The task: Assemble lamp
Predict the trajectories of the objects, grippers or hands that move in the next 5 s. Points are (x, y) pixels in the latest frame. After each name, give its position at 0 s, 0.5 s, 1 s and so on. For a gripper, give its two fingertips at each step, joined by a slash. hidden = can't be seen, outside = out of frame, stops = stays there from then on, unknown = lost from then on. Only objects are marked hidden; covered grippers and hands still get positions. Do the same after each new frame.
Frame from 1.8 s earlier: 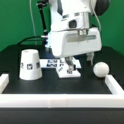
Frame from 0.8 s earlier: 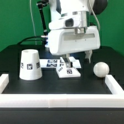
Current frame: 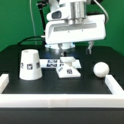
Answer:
white lamp base: (68, 68) (68, 68) (68, 68) (68, 68) (69, 68) (70, 69) (71, 69) (76, 73) (85, 80) (97, 87) (101, 89)
gripper: (66, 56)/(86, 54) (61, 55)/(80, 54) (59, 55)/(77, 54) (59, 58)/(77, 57) (60, 62)/(77, 61) (62, 61)/(75, 60) (62, 62)/(76, 61) (68, 66)/(83, 65) (77, 72)/(93, 70) (88, 79)/(105, 77) (94, 83)/(112, 80)

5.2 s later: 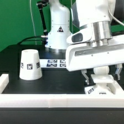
gripper: (92, 84)/(114, 80) (91, 84)/(115, 80) (86, 68)/(108, 65) (88, 63)/(108, 61) (92, 63)/(111, 61) (90, 62)/(109, 60) (90, 61)/(109, 61) (90, 64)/(109, 64) (93, 68)/(111, 68) (92, 70)/(110, 71) (94, 71)/(109, 71)

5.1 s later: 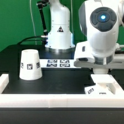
white lamp bulb: (101, 69) (94, 56) (93, 53) (89, 53) (85, 51) (88, 47) (99, 43) (104, 46) (106, 49) (104, 54) (103, 57)
gripper: (93, 71)/(108, 71) (86, 59)/(102, 57) (86, 57)/(103, 55) (79, 53)/(96, 50) (75, 55)/(93, 53) (80, 45)/(99, 44) (88, 44)/(108, 41) (96, 47)/(116, 44) (96, 49)/(117, 47) (94, 56)/(114, 54) (94, 56)/(114, 55)

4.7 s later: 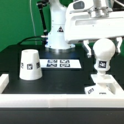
white lamp bulb: (103, 56) (103, 57) (103, 58) (103, 61) (102, 62) (102, 62) (102, 62) (103, 62) stops
gripper: (94, 56)/(114, 55) (95, 56)/(115, 54) (93, 58)/(113, 56) (93, 62)/(112, 60) (91, 62)/(114, 60) (91, 56)/(115, 54) (92, 54)/(116, 51) (92, 55)/(115, 51) (93, 59)/(115, 54) (95, 60)/(115, 56) (95, 60)/(114, 56)

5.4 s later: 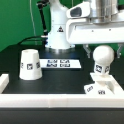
white lamp bulb: (103, 62) (103, 62) (102, 61) (102, 61) (101, 61) stops
gripper: (94, 58)/(114, 57) (95, 57)/(113, 59) (97, 55)/(110, 59) (101, 54)/(110, 59) (96, 55)/(115, 59) (93, 57)/(116, 58) (90, 59)/(113, 56) (92, 61)/(111, 55) (94, 61)/(109, 55) (95, 61)/(108, 56) (91, 59)/(110, 57)

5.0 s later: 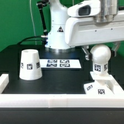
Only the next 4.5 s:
white lamp base: (100, 86) (100, 87) (101, 88) stops
white lamp bulb: (101, 61) (100, 61) (102, 61) (104, 62) (104, 63) stops
gripper: (91, 59)/(110, 57) (89, 58)/(109, 58) (92, 57)/(110, 59) (101, 56)/(110, 62) (99, 56)/(113, 62) (92, 59)/(115, 60) (91, 60)/(115, 59) (95, 62)/(115, 58) (98, 63)/(112, 57) (100, 63)/(109, 57)

